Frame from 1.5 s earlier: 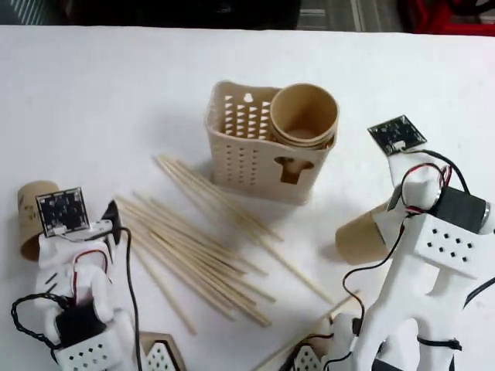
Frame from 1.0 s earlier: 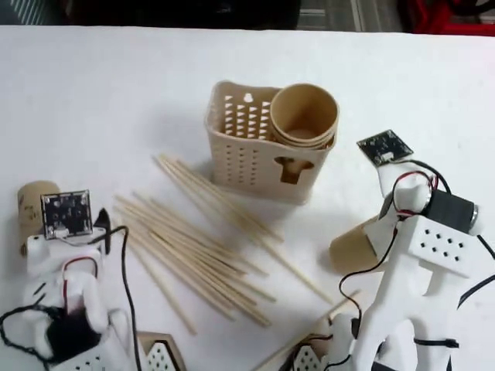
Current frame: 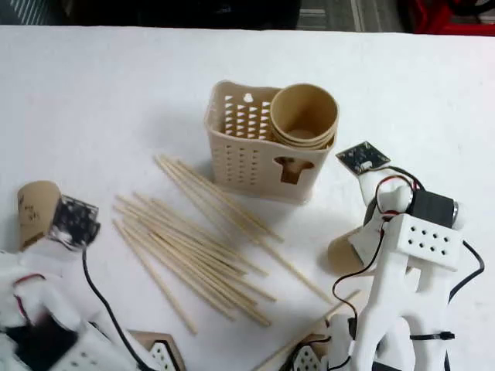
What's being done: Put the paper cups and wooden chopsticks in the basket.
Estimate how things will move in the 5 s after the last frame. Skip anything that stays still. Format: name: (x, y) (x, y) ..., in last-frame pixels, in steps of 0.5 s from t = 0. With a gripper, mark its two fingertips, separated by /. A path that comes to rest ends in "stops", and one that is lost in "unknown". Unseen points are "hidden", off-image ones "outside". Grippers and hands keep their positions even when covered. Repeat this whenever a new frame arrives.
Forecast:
brown paper cup: (358, 247) (376, 238) (395, 228) (436, 183) (425, 119) (371, 90) (341, 85) (327, 85) (316, 99) (302, 121) (302, 121)
brown paper cup: (42, 219) (44, 218) (46, 218) (49, 218) (52, 218) (54, 218) (55, 219) (55, 219) (56, 219) (64, 204) (114, 164)
left gripper: (27, 215)/(94, 226) (25, 212)/(82, 223) (23, 208)/(70, 221) (28, 212)/(58, 221) (34, 216)/(53, 222) (40, 218)/(53, 222) (43, 219)/(53, 223) (43, 219)/(53, 223) (42, 218)/(52, 222) (44, 205)/(53, 209) (85, 177)/(94, 183)
right gripper: (370, 247)/(378, 239) (384, 241)/(392, 232) (397, 234)/(407, 226) (428, 202)/(438, 194) (408, 145)/(419, 138) (352, 110)/(362, 103) (322, 100)/(332, 93) (308, 98)/(319, 90) (298, 113)/(316, 100) (312, 143)/(335, 129) (324, 172)/(347, 162)

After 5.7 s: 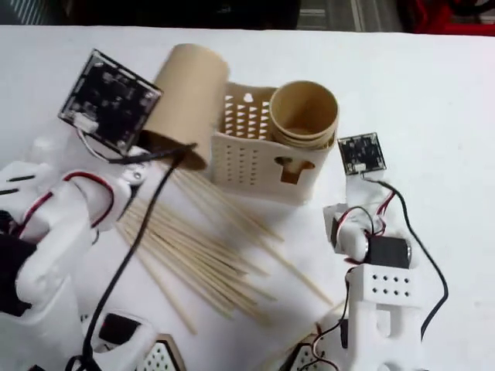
brown paper cup: (185, 107) (262, 103) (285, 106) (295, 112) (302, 114) stops
left gripper: (143, 139)/(152, 146) (216, 124)/(225, 131) (246, 113)/(256, 121) (266, 104)/(277, 111) (261, 95)/(276, 104) (218, 85)/(244, 100) (171, 92)/(205, 110) (114, 154)/(148, 167) (71, 199)/(101, 205) (50, 227)/(79, 226) (54, 232)/(82, 230)
right gripper: (340, 213)/(364, 209) (339, 215)/(362, 211) (339, 216)/(361, 212) (339, 216)/(361, 212) (340, 215)/(363, 211) (345, 212)/(368, 210) (353, 208)/(377, 208) (374, 202)/(398, 201) (355, 194)/(381, 187) (282, 194)/(305, 181) (198, 213)/(215, 199)

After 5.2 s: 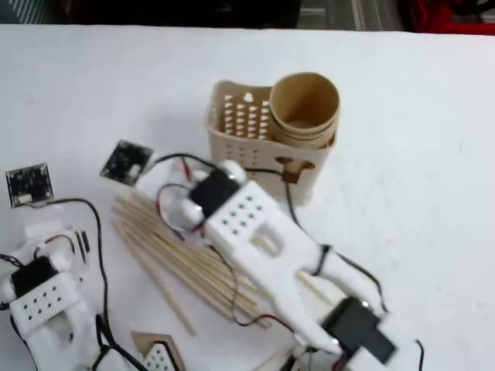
wooden chopstick: (181, 235) (181, 235) (181, 235) (184, 234) (182, 205) (173, 123) (205, 66) (214, 94) (224, 122) (232, 145) (232, 145)
right gripper: (164, 220)/(179, 206) (162, 240)/(177, 222) (166, 238)/(179, 221) (169, 229)/(175, 222) (167, 200)/(172, 193) (175, 133)/(183, 127) (194, 55)/(207, 53) (210, 77)/(229, 73) (227, 98)/(250, 92) (235, 127)/(261, 119) (206, 184)/(227, 172)

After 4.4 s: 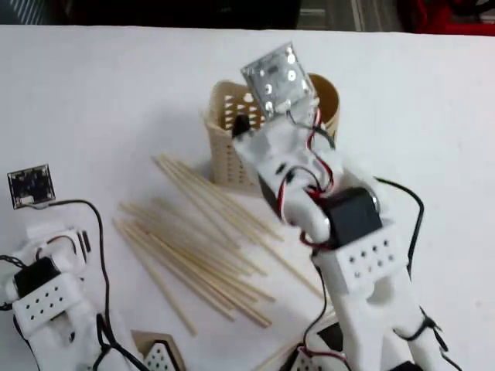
wooden chopstick: (186, 240) (186, 240) (186, 240) (186, 240) (189, 237) (188, 227) (181, 194) (193, 95) (220, 55) (225, 116) (229, 120)
right gripper: (241, 115)/(268, 108) (212, 173)/(234, 161) (184, 230)/(199, 214) (175, 243)/(188, 227) (174, 232)/(180, 224) (175, 223)/(180, 217) (180, 200)/(186, 194) (197, 114)/(206, 110) (218, 62)/(227, 60) (226, 60)/(249, 59) (256, 137)/(282, 130)

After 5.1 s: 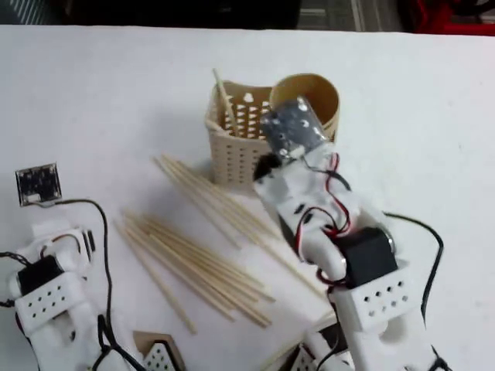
wooden chopstick: (210, 277) (210, 277) (210, 277) (210, 277) (210, 274) (207, 260) (201, 239) (195, 218) (191, 160) (209, 72) (237, 54)
wooden chopstick: (195, 259) (195, 259) (195, 259) (195, 259) (195, 258) (194, 249) (192, 231) (189, 213) (187, 158) (207, 72) (235, 54)
left gripper: (62, 235)/(90, 231) (113, 237)/(125, 251) (158, 239)/(156, 270) (176, 245)/(171, 282) (189, 249)/(184, 279) (189, 245)/(187, 260) (178, 231)/(177, 244) (166, 217)/(167, 227) (162, 169)/(167, 176) (200, 75)/(210, 78) (233, 51)/(244, 54)
right gripper: (264, 156)/(289, 147) (299, 166)/(325, 161) (326, 173)/(354, 172) (325, 174)/(353, 173) (325, 175)/(353, 173) (327, 175)/(355, 174) (333, 175)/(361, 175) (340, 175)/(368, 176) (343, 175)/(371, 176) stops

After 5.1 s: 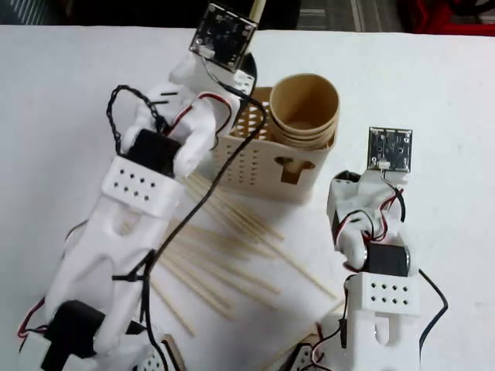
wooden chopstick: (243, 54) (267, 73) (286, 88) stops
wooden chopstick: (241, 54) (244, 87) (247, 113) stops
left gripper: (239, 50)/(250, 53) (202, 64)/(227, 71) (153, 86)/(191, 94) (71, 140)/(110, 139) (44, 187)/(82, 177) (49, 194)/(86, 185) stops
right gripper: (344, 172)/(372, 175) (345, 173)/(373, 175) (341, 174)/(370, 174) (301, 188)/(333, 176) (209, 228)/(226, 208) (182, 235)/(197, 218) (173, 244)/(187, 227) (170, 244)/(183, 228) (167, 244)/(179, 229) (166, 242)/(176, 229) (166, 239)/(174, 228)

